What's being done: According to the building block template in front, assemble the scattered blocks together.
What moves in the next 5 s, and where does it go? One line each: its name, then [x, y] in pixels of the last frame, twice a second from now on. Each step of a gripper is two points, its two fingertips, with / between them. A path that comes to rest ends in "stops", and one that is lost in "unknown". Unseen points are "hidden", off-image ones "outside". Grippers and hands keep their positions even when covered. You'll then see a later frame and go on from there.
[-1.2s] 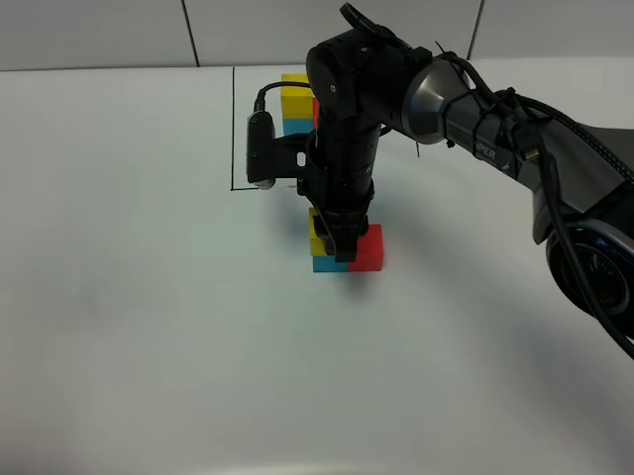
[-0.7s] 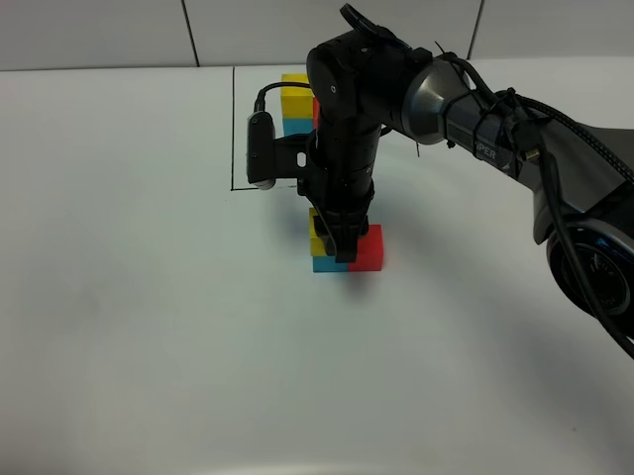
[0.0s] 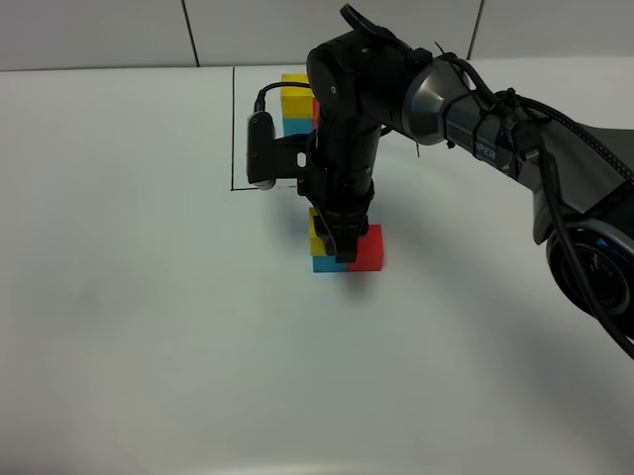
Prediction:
black robot gripper: [340, 260]/[352, 260] [341, 270]/[355, 269] [368, 246]/[385, 244] [462, 267]/[485, 263] [525, 297]/[550, 297] [521, 281]/[545, 284] outside outside outside outside outside

